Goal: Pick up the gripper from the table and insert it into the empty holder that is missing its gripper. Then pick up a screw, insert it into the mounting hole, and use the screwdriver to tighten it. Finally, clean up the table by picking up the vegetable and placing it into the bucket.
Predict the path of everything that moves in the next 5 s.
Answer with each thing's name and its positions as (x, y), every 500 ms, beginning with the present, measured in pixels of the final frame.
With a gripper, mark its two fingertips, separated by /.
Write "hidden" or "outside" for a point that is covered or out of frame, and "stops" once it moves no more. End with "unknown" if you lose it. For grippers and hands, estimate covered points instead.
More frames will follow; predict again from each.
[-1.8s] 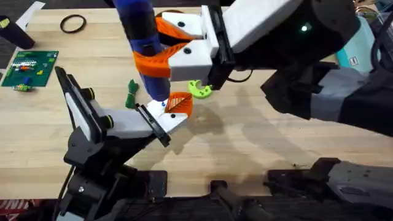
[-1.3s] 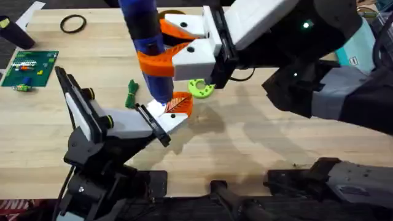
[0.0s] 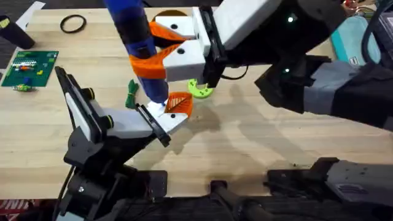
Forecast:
blue electric screwdriver: (140, 44) (140, 45) (140, 46) (140, 46) (140, 45) (138, 45) (136, 46) (135, 48) (134, 49) (136, 52) (141, 57)
robot's right gripper: (129, 48)/(129, 45) (129, 49)/(129, 46) (129, 49)/(129, 47) (129, 50)/(129, 48) (129, 50)/(129, 48) (129, 49)/(129, 47) (125, 46)/(126, 44) (124, 47)/(124, 45) (125, 56)/(125, 53) (125, 55)/(125, 52) (128, 58)/(127, 55)

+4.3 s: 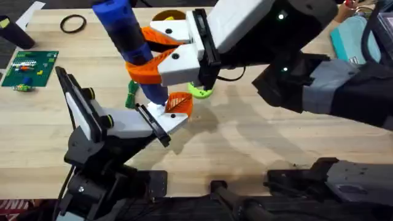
blue electric screwdriver: (134, 50) (139, 55) (143, 60) (146, 58) (146, 52) (144, 47) (143, 47) (141, 48) stops
robot's right gripper: (125, 55)/(125, 52) (125, 54)/(125, 51) (135, 68)/(134, 65) (138, 69)/(138, 67) (134, 55)/(133, 52) (133, 55)/(132, 52) (132, 53)/(131, 50) (131, 52)/(131, 50) (129, 55)/(128, 52) stops

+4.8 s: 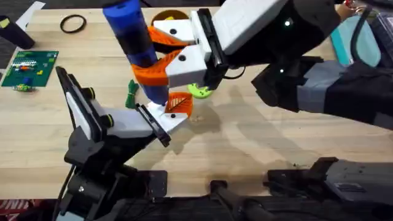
blue electric screwdriver: (140, 49) (139, 49) (138, 48) (137, 48) (136, 47) (135, 48) (133, 50) (132, 50) (140, 53) (148, 56) (147, 55)
robot's right gripper: (129, 56)/(129, 53) (129, 56)/(128, 53) (128, 54)/(128, 52) (128, 54)/(128, 52) (125, 53)/(124, 50) (126, 56)/(126, 53) (123, 58)/(122, 55) (121, 53)/(121, 51) (120, 51)/(120, 48) (137, 68)/(136, 64) (138, 56)/(138, 53)

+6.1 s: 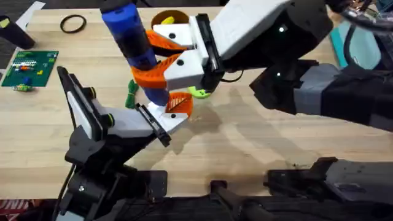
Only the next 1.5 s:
blue electric screwdriver: (138, 51) (142, 43) (147, 35) (151, 29)
robot's right gripper: (129, 60)/(129, 57) outside outside (156, 37)/(156, 35)

